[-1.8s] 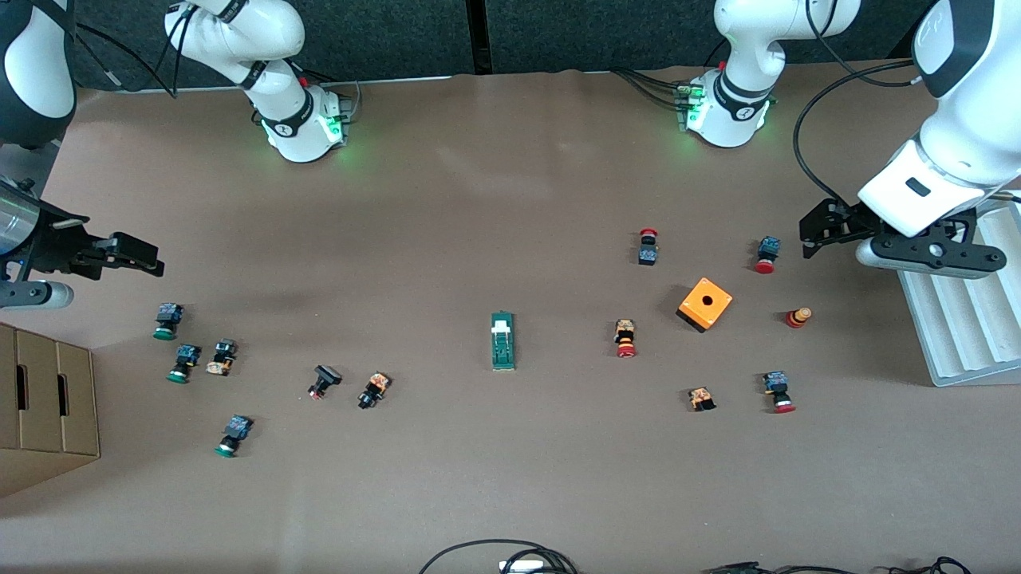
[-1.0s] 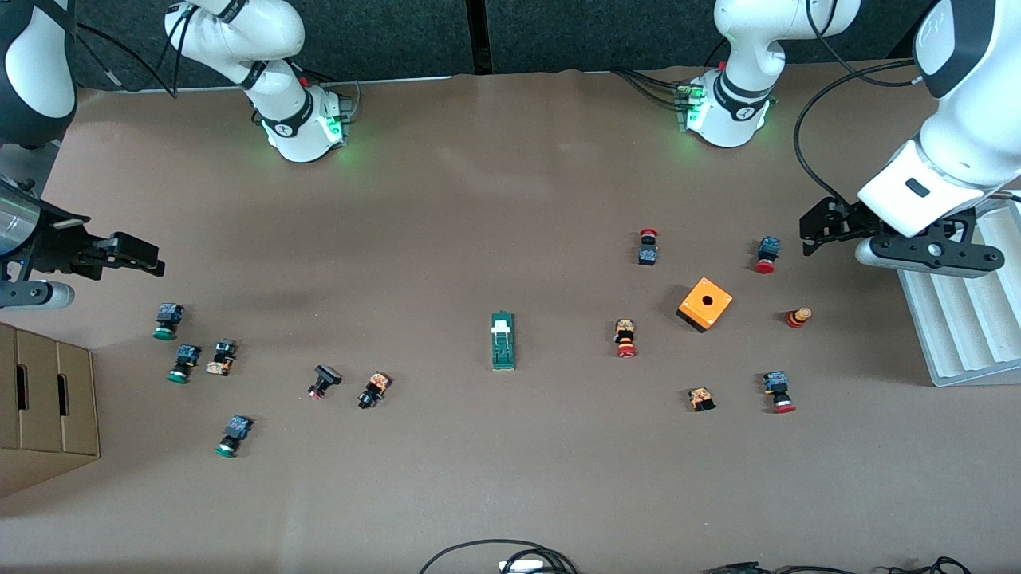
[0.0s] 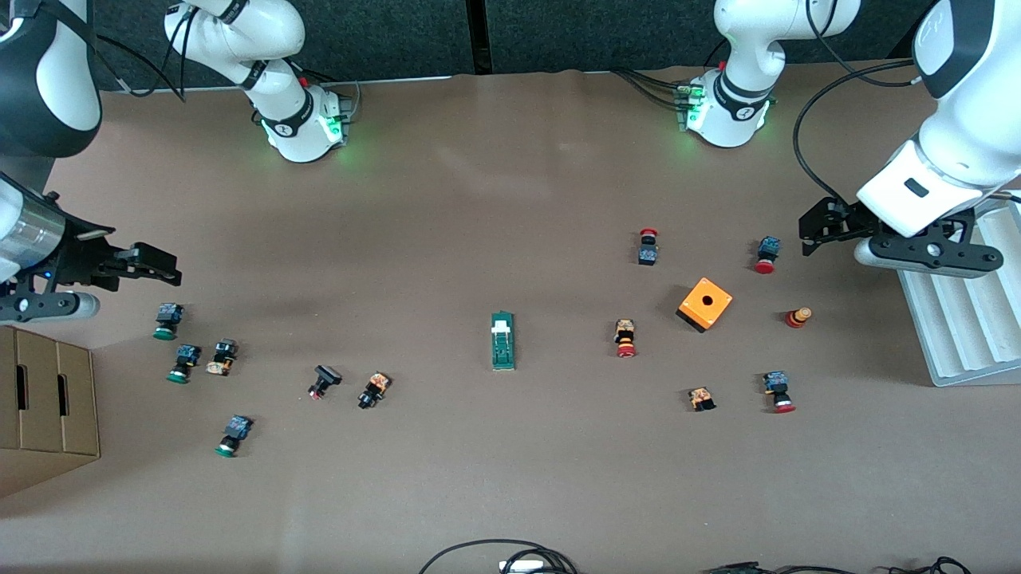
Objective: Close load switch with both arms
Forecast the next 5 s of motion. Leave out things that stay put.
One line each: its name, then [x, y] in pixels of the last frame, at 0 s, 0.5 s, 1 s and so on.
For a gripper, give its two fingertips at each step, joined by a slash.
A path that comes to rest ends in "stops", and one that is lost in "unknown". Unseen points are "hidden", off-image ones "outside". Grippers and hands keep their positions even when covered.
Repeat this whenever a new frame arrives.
robot's left gripper: [807, 252]/[874, 261] [807, 253]/[873, 261] [803, 253]/[870, 262] [803, 253]/[870, 262] [803, 253]/[870, 262] [803, 253]/[870, 262] [803, 253]/[870, 262] [803, 253]/[870, 262] [803, 254]/[870, 262] [798, 255]/[864, 259] [788, 256]/[853, 256]
robot's right gripper: [119, 285]/[176, 281] [125, 297]/[181, 294] [123, 303]/[177, 301] [115, 311]/[169, 309] [117, 315]/[171, 314] [128, 321]/[181, 320] [129, 322]/[181, 321] [132, 331]/[184, 330] [132, 333]/[184, 332] [144, 337]/[194, 336] [149, 338]/[199, 338]

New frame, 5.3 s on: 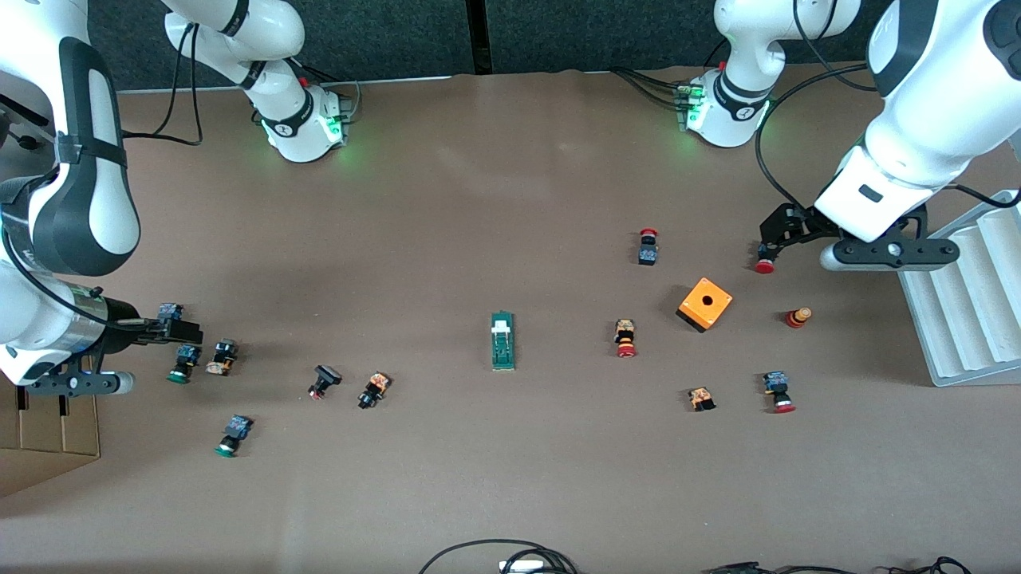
robot's left gripper: [771, 255]/[836, 255] [766, 275]/[829, 275] [752, 288]/[814, 283] [678, 295]/[737, 286] [638, 301]/[694, 288] [596, 306]/[651, 292] [575, 314]/[628, 298] [537, 322]/[587, 306] [507, 328]/[554, 315] [476, 307]/[519, 301] [480, 320]/[521, 312]

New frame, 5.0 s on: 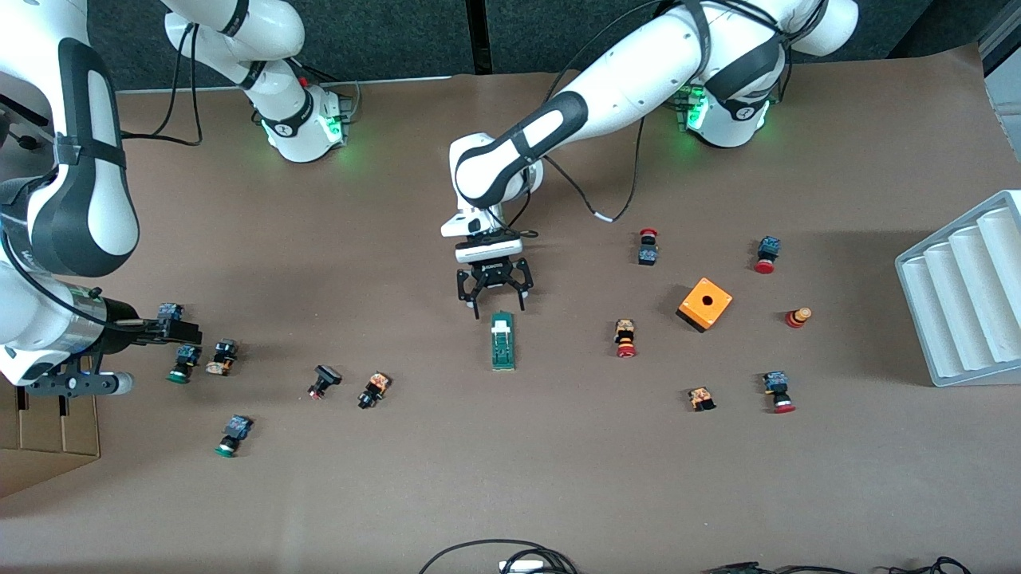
robot's right gripper: [148, 339]/[198, 339] [150, 339]/[200, 339] [164, 343]/[214, 340] [178, 349]/[226, 343] [221, 364]/[266, 346] [246, 369]/[287, 341] [278, 374]/[312, 337] [308, 378]/[335, 336] [371, 393]/[390, 347] [409, 393]/[424, 349] [456, 375]/[465, 331]

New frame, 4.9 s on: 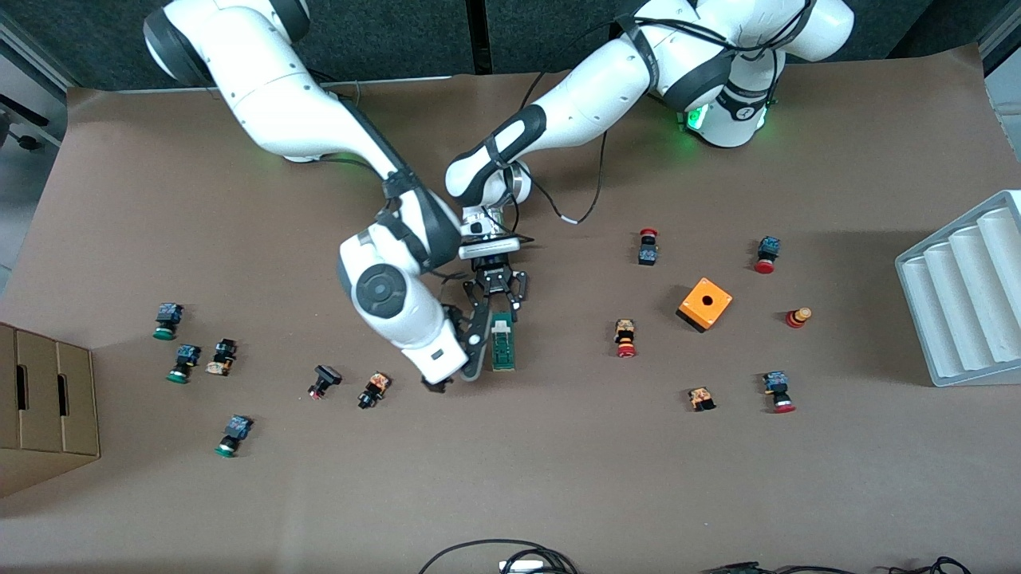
robot's right gripper: [448, 379]/[458, 335] [471, 369]/[478, 327] [482, 368]/[489, 326] [482, 367]/[489, 327] [482, 367]/[489, 327] [487, 362]/[494, 322] [488, 358]/[495, 319] [488, 360]/[495, 320] [488, 360]/[495, 321] [490, 357]/[496, 322] [492, 353]/[498, 322]

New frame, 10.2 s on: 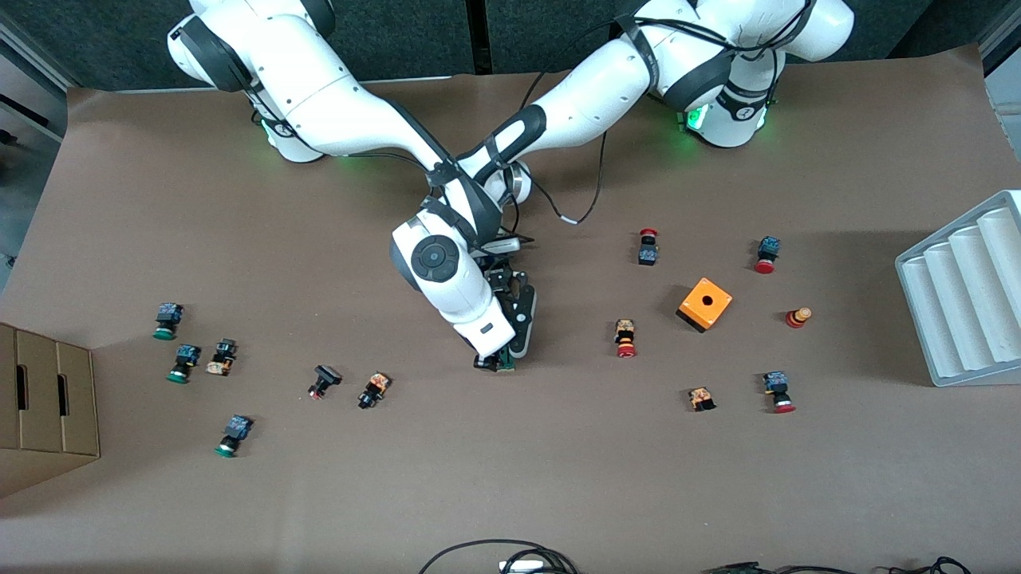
robot's right gripper: [499, 363]/[505, 336] [501, 368]/[507, 341] [501, 375]/[507, 348] [501, 378]/[508, 350] [501, 384]/[508, 356] [498, 391]/[506, 364] [498, 395]/[506, 367] [499, 398]/[507, 370] stops

